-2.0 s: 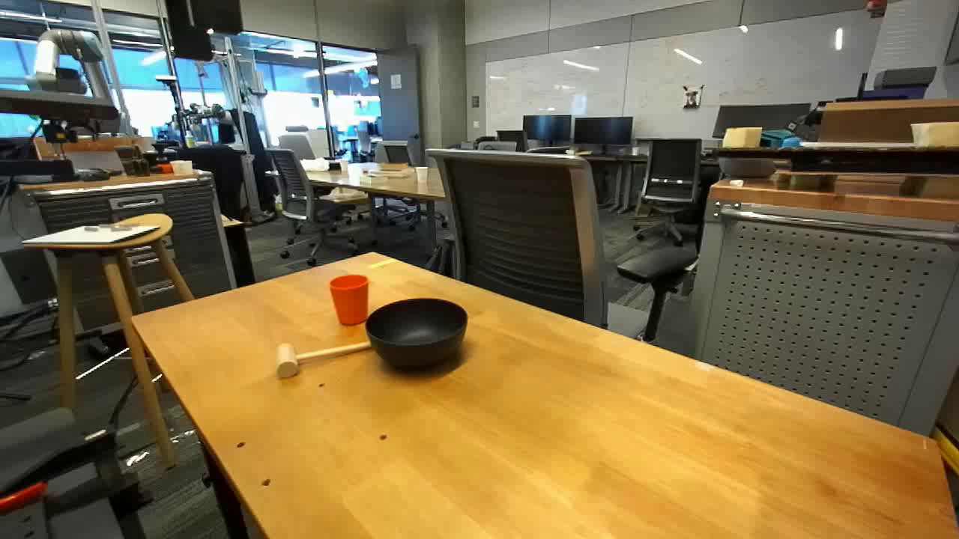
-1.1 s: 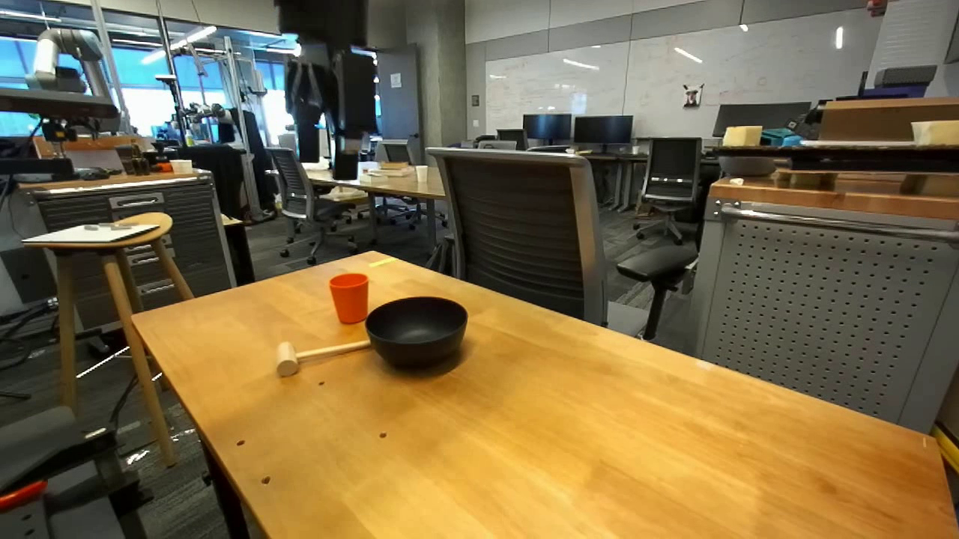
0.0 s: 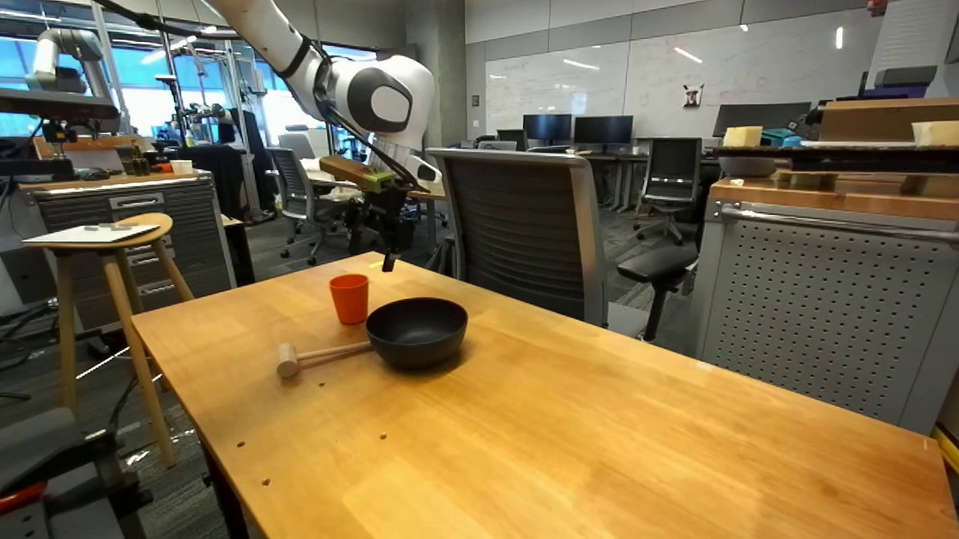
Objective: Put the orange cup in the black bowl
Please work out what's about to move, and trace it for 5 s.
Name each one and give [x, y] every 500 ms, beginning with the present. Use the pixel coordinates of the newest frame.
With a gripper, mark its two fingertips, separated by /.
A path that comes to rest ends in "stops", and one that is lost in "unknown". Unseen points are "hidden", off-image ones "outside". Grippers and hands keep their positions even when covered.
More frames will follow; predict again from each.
gripper: [387, 273]/[355, 257] [390, 295]/[361, 278] [372, 299]/[345, 282] [359, 303]/[349, 297] [364, 302]/[360, 300] [407, 238]/[404, 236] [419, 200]/[416, 198] [425, 189]/[421, 187] [406, 207]/[399, 205] [384, 229]/[353, 225] [369, 255]/[329, 248]

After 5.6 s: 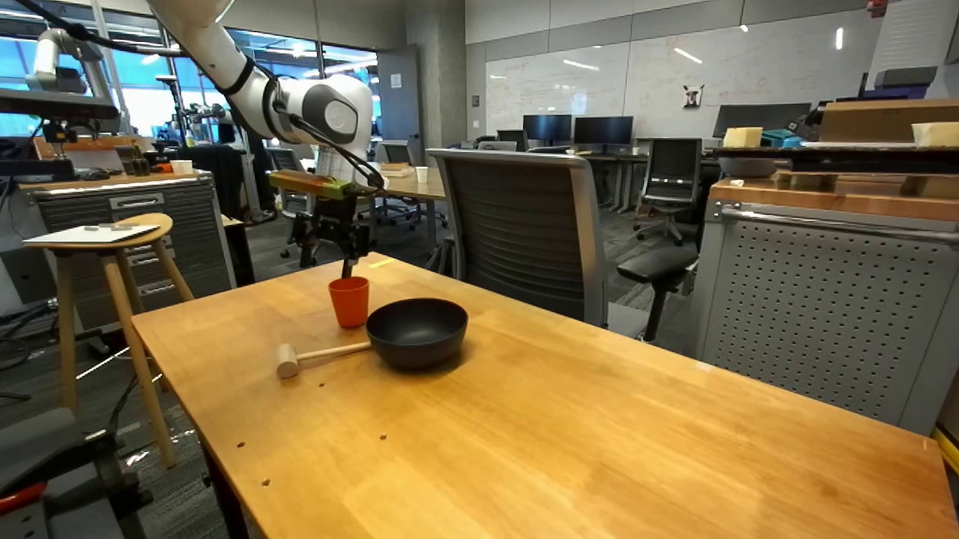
orange cup: [349, 301] [349, 301] [349, 301] [349, 301] [348, 302] [348, 302] [347, 302] [352, 296] [382, 265] [413, 255] [417, 282]
gripper: [347, 278]/[308, 269] [355, 282]/[316, 274] [362, 288]/[323, 282] [365, 285]/[325, 280] [372, 278]/[332, 275] [374, 281]/[335, 278] [368, 285]/[329, 281] [365, 293]/[330, 289] [377, 281]/[345, 276] [439, 224]/[407, 221] [433, 280]/[404, 272]

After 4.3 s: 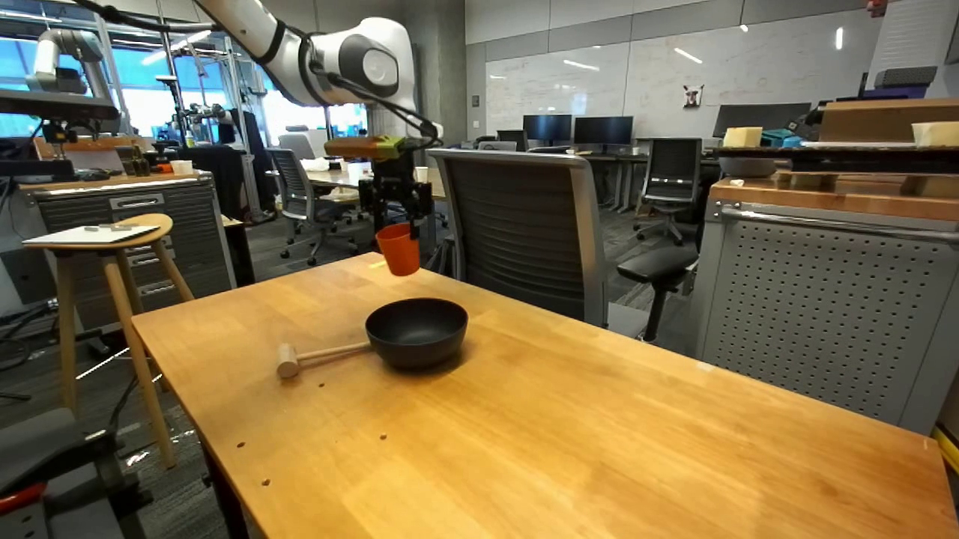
orange cup: [399, 249] [426, 263] [406, 304] [417, 316] [425, 323] stops
gripper: [414, 241]/[382, 237] [442, 251]/[412, 247] [421, 297]/[395, 286] [431, 284]/[401, 268] [447, 236]/[415, 223] [430, 181]/[392, 171] [409, 222]/[379, 199] [416, 295]/[389, 268] [416, 317]/[391, 288] [407, 309]/[382, 282] [408, 306]/[382, 279]

